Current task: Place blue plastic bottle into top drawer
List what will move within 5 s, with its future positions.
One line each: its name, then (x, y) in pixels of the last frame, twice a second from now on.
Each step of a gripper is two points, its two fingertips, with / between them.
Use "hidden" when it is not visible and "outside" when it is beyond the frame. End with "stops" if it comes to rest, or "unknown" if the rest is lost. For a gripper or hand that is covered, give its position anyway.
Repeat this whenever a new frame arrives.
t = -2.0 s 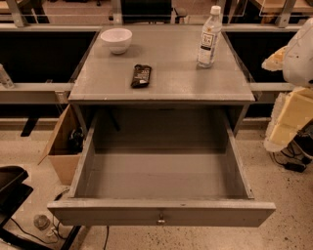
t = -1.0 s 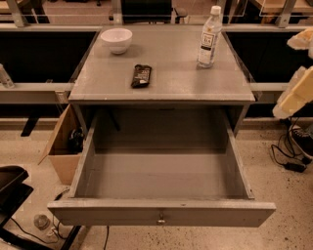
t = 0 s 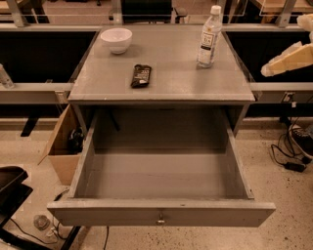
clear plastic bottle with white cap: (209, 39) (209, 39) (209, 39) (209, 39) (209, 39) (209, 39) (209, 39) (209, 39) (210, 39) (209, 37) (207, 33)
robot gripper with yellow fingers: (264, 72)/(299, 20) (253, 66)/(289, 21) (243, 60)/(278, 22) (226, 51)/(261, 22) (213, 48)/(246, 23) (205, 48)/(238, 28) (200, 46)/(231, 30) (197, 41)/(218, 31) (198, 39)/(209, 31) (198, 38)/(204, 31) (195, 36)/(201, 28)

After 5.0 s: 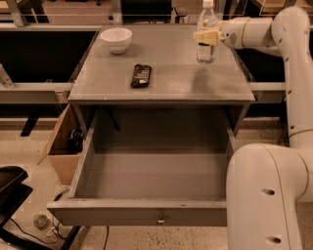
clear plastic bottle with white cap: (207, 33) (210, 25) (226, 17) (244, 17) (255, 36) (252, 60) (248, 72) (221, 90) (186, 118) (160, 143) (156, 158)
robot gripper with yellow fingers: (195, 36)/(201, 28) (196, 30)/(202, 21) (210, 22)/(216, 11) (225, 22)/(231, 10) (234, 45)/(238, 31) (234, 73)/(237, 58) (231, 84)/(234, 69) (207, 102)/(210, 87) (175, 130)/(178, 116) (153, 155)/(156, 141) (150, 170)/(153, 156)

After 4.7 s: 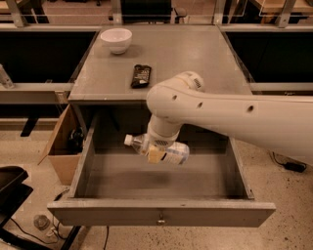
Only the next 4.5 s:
clear plastic bottle with white cap: (158, 149) (154, 162) (153, 166) (153, 166) (153, 166) (154, 137) (152, 146) (151, 152) stops
robot gripper with yellow fingers: (153, 161)/(155, 147) (149, 174)/(151, 160) (148, 178)/(150, 164) (149, 178)/(151, 163) (149, 178)/(151, 163) (149, 192)/(151, 137) (153, 192)/(155, 136) (163, 192)/(166, 133) (195, 191)/(201, 122) (220, 190)/(229, 114)

